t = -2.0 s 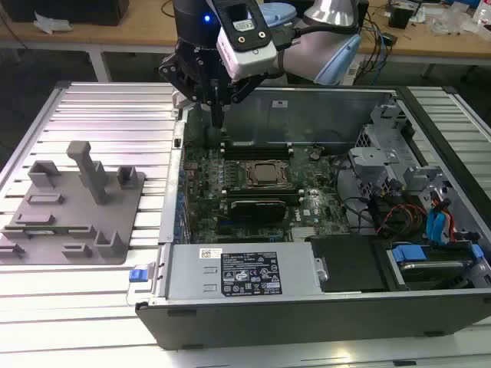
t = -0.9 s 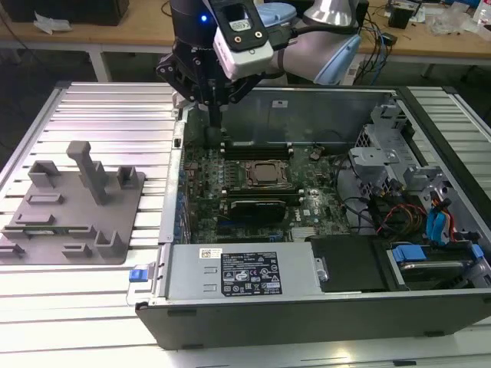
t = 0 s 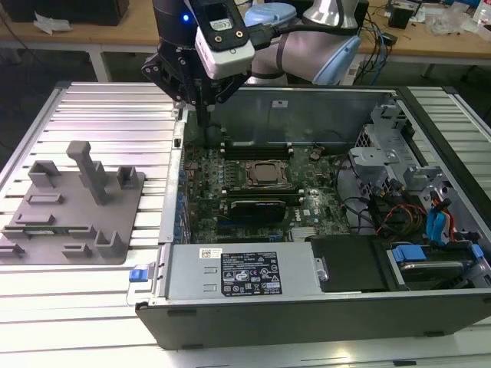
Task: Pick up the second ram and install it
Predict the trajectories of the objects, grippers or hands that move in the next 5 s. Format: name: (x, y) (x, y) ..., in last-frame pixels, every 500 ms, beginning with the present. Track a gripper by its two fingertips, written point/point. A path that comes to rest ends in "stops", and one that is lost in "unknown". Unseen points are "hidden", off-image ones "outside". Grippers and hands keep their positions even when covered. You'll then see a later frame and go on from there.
gripper: (204, 135)/(204, 135) (198, 135)/(198, 135) (193, 135)/(193, 135) (186, 136)/(186, 136) (180, 136)/(180, 136) (170, 136)/(170, 136) (164, 136)/(164, 136) (160, 136)/(160, 136) (155, 136)/(155, 136) (145, 136)/(145, 136) (135, 136)/(135, 136)

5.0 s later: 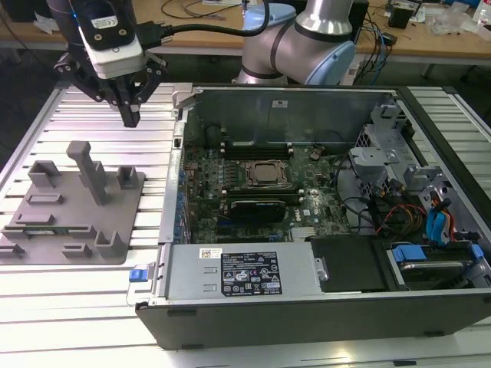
gripper: (135, 136)/(135, 136) (125, 136)/(125, 136) (119, 136)/(119, 136) (112, 136)/(112, 136) (101, 136)/(101, 136) (89, 138)/(89, 138) (80, 139)/(80, 139) (72, 140)/(72, 140) (67, 141)/(67, 141) (61, 141)/(61, 141) (54, 142)/(54, 142)

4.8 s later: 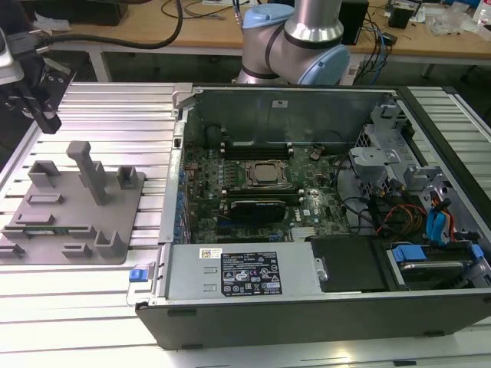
gripper: (56, 142)/(56, 142) (49, 143)/(49, 143) (40, 145)/(40, 145) (37, 153)/(37, 153) (36, 157)/(36, 157) (34, 161)/(34, 161) (32, 171)/(32, 171) stops

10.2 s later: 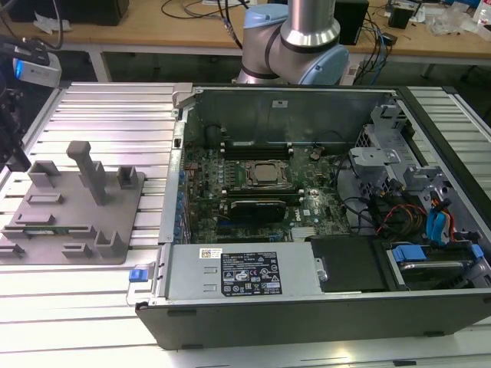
gripper: (25, 180)/(25, 180) (26, 182)/(26, 182) (28, 185)/(28, 185) (29, 188)/(29, 188) (30, 191)/(30, 191) (31, 194)/(31, 194) (32, 196)/(32, 196) (32, 197)/(32, 197) (32, 201)/(32, 201) (32, 203)/(32, 203) (32, 207)/(32, 207)

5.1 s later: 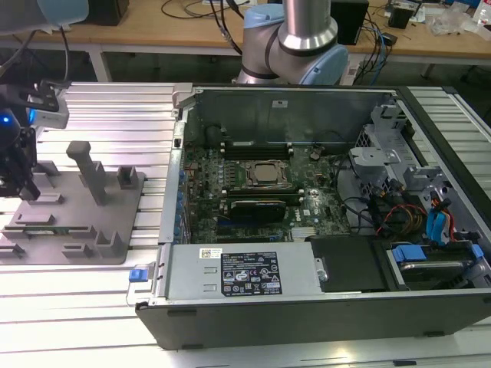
gripper: (32, 208)/(32, 208) (33, 212)/(33, 212) (32, 217)/(32, 217) (32, 221)/(32, 221) (33, 225)/(33, 225) (34, 228)/(34, 228) (34, 227)/(33, 229) (35, 225)/(32, 231) (37, 228)/(34, 234) (38, 231)/(36, 237) (39, 232)/(37, 238)

